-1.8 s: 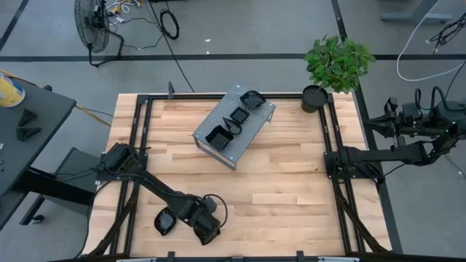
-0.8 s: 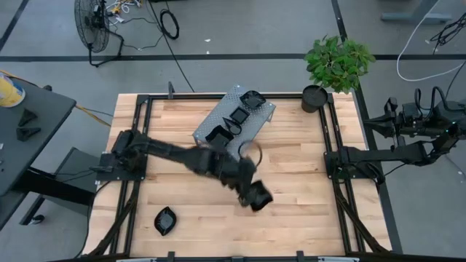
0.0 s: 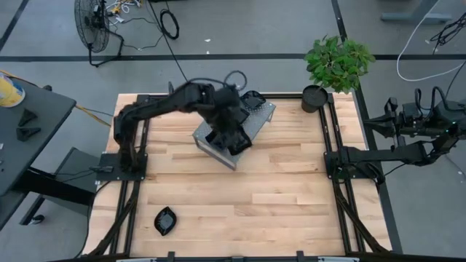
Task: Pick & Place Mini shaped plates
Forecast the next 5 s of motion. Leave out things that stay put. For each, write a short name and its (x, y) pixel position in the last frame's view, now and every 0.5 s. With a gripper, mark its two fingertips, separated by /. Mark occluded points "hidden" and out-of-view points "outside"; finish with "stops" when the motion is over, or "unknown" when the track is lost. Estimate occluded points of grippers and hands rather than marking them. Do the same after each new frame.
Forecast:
black square mini plate: (239, 142) (232, 134) (226, 132) (223, 133) (222, 134) stops
robot's left gripper: (231, 134)/(231, 134) (222, 124)/(222, 124) (218, 127)/(218, 127) (215, 130)/(215, 130) (214, 129)/(215, 130) (209, 130)/(214, 133) (193, 132)/(199, 136) (191, 155)/(194, 162) (176, 188)/(180, 195) (167, 203)/(171, 210) (154, 208)/(158, 216)

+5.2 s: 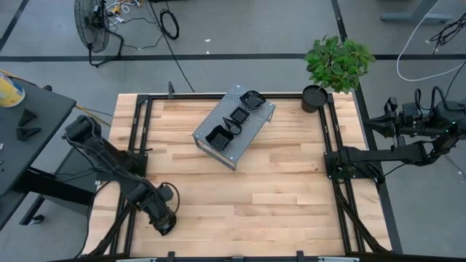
black leaf-shaped mini plate: (165, 221) (165, 221) (165, 221) (165, 221) (165, 221) (165, 221) (165, 223) (166, 225) (169, 229) (174, 233) (176, 235)
robot's left gripper: (155, 209)/(158, 216) (159, 208)/(163, 214) (161, 209)/(166, 214) (160, 209)/(165, 215) (157, 211)/(162, 217) (157, 213)/(162, 219) (159, 217)/(163, 221) (160, 218)/(162, 220) (162, 221)/(163, 222) (173, 223)/(174, 224) (176, 223)/(176, 224)

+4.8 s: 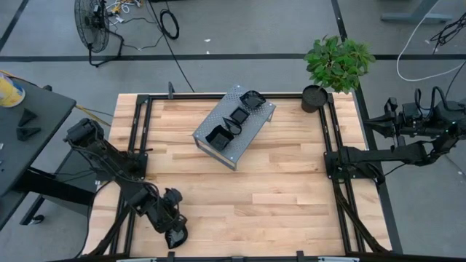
black leaf-shaped mini plate: (176, 235) (176, 235) (176, 235) (177, 236) (179, 237) (197, 227) (217, 194) (230, 159) (240, 124) (241, 92) (246, 81)
robot's left gripper: (178, 221)/(179, 221) (174, 222)/(177, 226) (173, 224)/(177, 229) (174, 226)/(175, 228) (174, 229)/(175, 229) (189, 224)/(189, 224) (209, 194)/(209, 194) (224, 156)/(224, 156) (229, 120)/(229, 120) (233, 93)/(233, 93) (236, 81)/(236, 81)

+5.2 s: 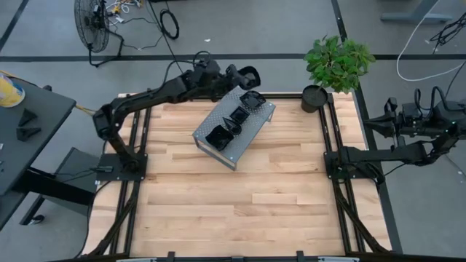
black leaf-shaped mini plate: (249, 78) (253, 89) (250, 91) (251, 92) (251, 93) (252, 94) (252, 98) stops
robot's left gripper: (240, 82)/(240, 82) (244, 91)/(244, 91) (241, 94)/(241, 94) (242, 96)/(242, 96) (242, 97)/(242, 96) (244, 96)/(245, 96) (244, 97)/(245, 96) (244, 98)/(247, 95) (245, 97)/(248, 94) (242, 95)/(246, 95) (226, 118)/(227, 120)

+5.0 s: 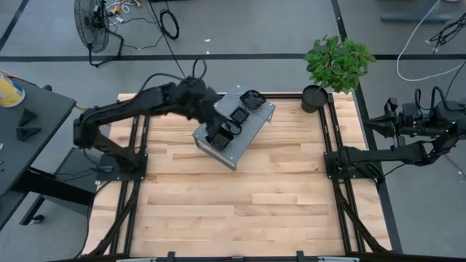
robot's left gripper: (226, 118)/(227, 120) (205, 140)/(205, 140) (185, 148)/(185, 148) (183, 153)/(183, 153) (182, 159)/(182, 159) (179, 159)/(179, 159) (177, 158)/(177, 158) (178, 158)/(178, 158) (179, 161)/(179, 161) (179, 166)/(179, 166) (181, 162)/(181, 162)

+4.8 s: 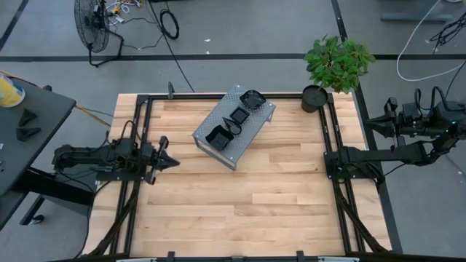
robot's right gripper: (363, 124)/(362, 123) (363, 124)/(362, 123) (363, 124)/(362, 123) (363, 124)/(362, 123) (363, 124)/(362, 123) (365, 123)/(364, 122) (356, 113)/(356, 112) (322, 123)/(322, 122) (299, 143)/(299, 142) (296, 146)/(295, 145) (291, 150)/(291, 149)

